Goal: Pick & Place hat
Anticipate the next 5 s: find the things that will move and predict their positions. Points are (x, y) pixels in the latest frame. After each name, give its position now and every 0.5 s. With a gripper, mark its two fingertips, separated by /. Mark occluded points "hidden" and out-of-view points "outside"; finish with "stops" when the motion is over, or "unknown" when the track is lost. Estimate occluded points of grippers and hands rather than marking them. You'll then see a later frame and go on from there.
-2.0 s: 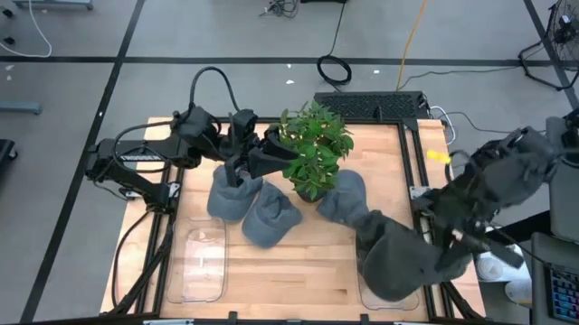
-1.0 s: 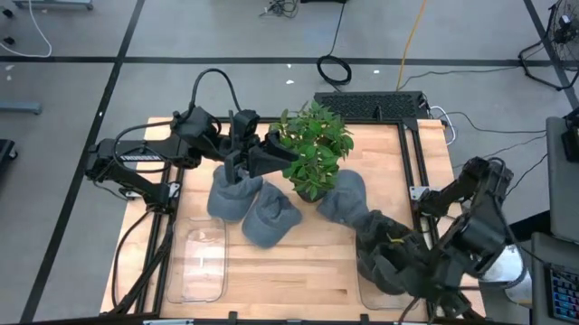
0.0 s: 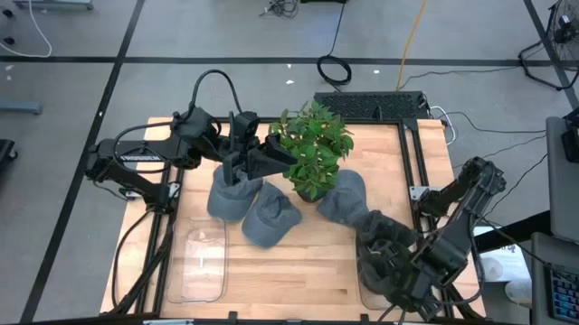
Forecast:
robot's right gripper: (397, 292)/(395, 291) (396, 285)/(394, 281) (411, 302)/(402, 292) outside (397, 302)/(397, 302) (390, 266)/(390, 266) (390, 259)/(390, 259) (394, 225)/(394, 225) (392, 181)/(392, 181) (382, 137)/(383, 136) (370, 128)/(374, 119)

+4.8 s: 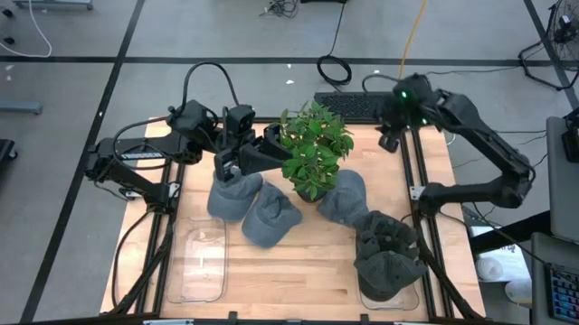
robot's left gripper: (292, 157)/(281, 164) (292, 157)/(281, 164) (289, 165)/(277, 171) (287, 168)/(275, 175) (285, 172)/(273, 178) (283, 175)/(270, 182) (282, 177)/(269, 184) (284, 172)/(271, 178) (285, 163)/(273, 169) (286, 163)/(273, 169) (280, 173)/(267, 178)
robot's right gripper: (375, 128)/(379, 120) (362, 135)/(365, 128) (356, 148)/(358, 144) (353, 157)/(356, 152) (354, 166)/(357, 160) (345, 168)/(351, 164) (348, 177)/(353, 173) (350, 180)/(350, 180) (355, 181)/(355, 181) (349, 180)/(351, 177) (342, 182)/(342, 174)

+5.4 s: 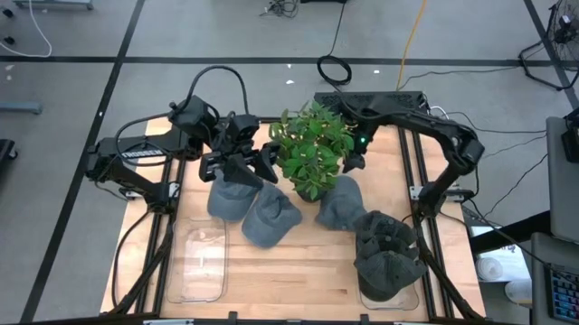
blue-gray baseball cap: (341, 205) (341, 205) (341, 206) (341, 209) (338, 215) (342, 207) (350, 194) (356, 185) (357, 143) (358, 101) (354, 64)
robot's left gripper: (276, 182)/(262, 186) (275, 190)/(263, 193) (267, 199)/(253, 201) (266, 193)/(253, 195) (270, 178)/(258, 180) (271, 174)/(260, 176) (272, 169)/(261, 170) (275, 155)/(265, 156) (276, 144)/(266, 145) (278, 138)/(268, 140) (269, 121)/(256, 127)
robot's right gripper: (343, 173)/(344, 165) (337, 172)/(340, 164) (340, 181)/(344, 174) (350, 186)/(351, 181) (351, 191)/(351, 191) (353, 181)/(353, 181) (359, 171)/(359, 171) (371, 166)/(371, 166) (386, 156)/(386, 156) (391, 124)/(391, 124) (396, 77)/(396, 77)

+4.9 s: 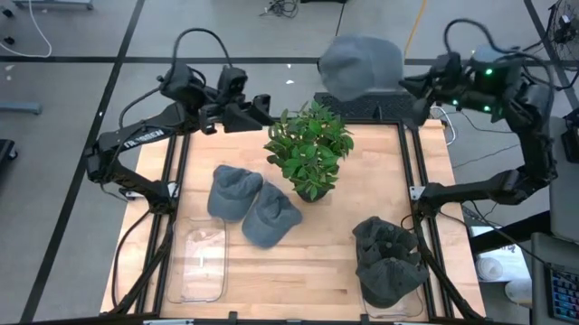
blue-gray baseball cap: (359, 67) (335, 52) (310, 49) (286, 59) (277, 63) (278, 64) (282, 67) (282, 73) (278, 83) (234, 140) (191, 197)
robot's left gripper: (274, 125)/(262, 128) (250, 83)/(242, 95) (226, 72)/(223, 83) (218, 79)/(218, 89) (222, 81)/(225, 92) (226, 77)/(228, 87) (242, 82)/(246, 92) (247, 92)/(247, 93) (225, 94)/(224, 95) (186, 118)/(184, 119) (196, 166)/(195, 167)
robot's right gripper: (399, 82)/(399, 82) (381, 64)/(381, 64) (368, 64)/(368, 64) (339, 81)/(339, 81) (334, 80)/(334, 80) (334, 81)/(334, 81) (337, 83)/(337, 83) (337, 84)/(337, 84) (337, 94)/(337, 91) (345, 118)/(341, 110) (354, 122)/(348, 116)

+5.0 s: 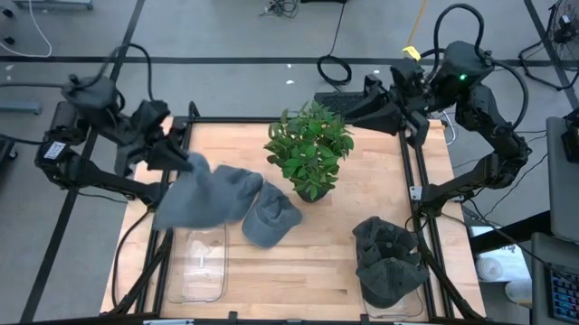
blue-gray baseball cap: (191, 197) (216, 169) (208, 186) (204, 212) (210, 215) (214, 214) (211, 228) (202, 227) (197, 233) stops
robot's left gripper: (196, 166)/(195, 167) (199, 175)/(199, 177) (195, 185)/(195, 186) (202, 203)/(203, 204) (207, 214)/(207, 216) (214, 203)/(214, 205) (200, 212)/(200, 214) (187, 222)/(186, 224) (174, 221)/(174, 223) (178, 216)/(178, 217) (190, 210)/(189, 211)
robot's right gripper: (354, 122)/(348, 116) (355, 122)/(349, 115) (355, 122)/(349, 115) (354, 123)/(349, 115) (352, 134)/(347, 126) (358, 134)/(353, 126) (358, 134)/(353, 126) (358, 134)/(353, 127) (356, 134)/(351, 127) (347, 139)/(342, 132) (356, 129)/(351, 121)

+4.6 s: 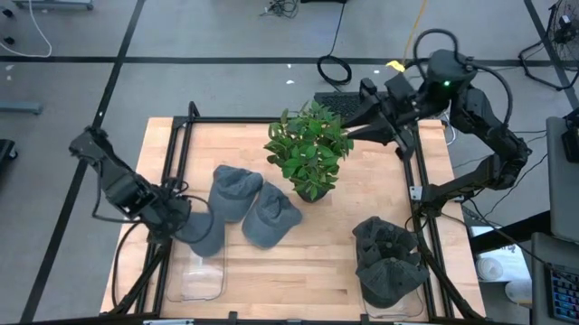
robot's left gripper: (180, 213)/(180, 214) (189, 210)/(189, 212) (193, 202)/(192, 223) (221, 194)/(220, 217) (247, 194)/(238, 223) (265, 213)/(260, 242) (264, 223)/(259, 247) (262, 230)/(257, 252) (258, 230)/(253, 251) (248, 225)/(247, 238) (246, 229)/(246, 229)
robot's right gripper: (348, 136)/(343, 128) (356, 129)/(351, 121) (357, 129)/(351, 121) (357, 129)/(351, 122) (378, 158)/(355, 136) (406, 159)/(373, 138) (410, 152)/(376, 133) stops

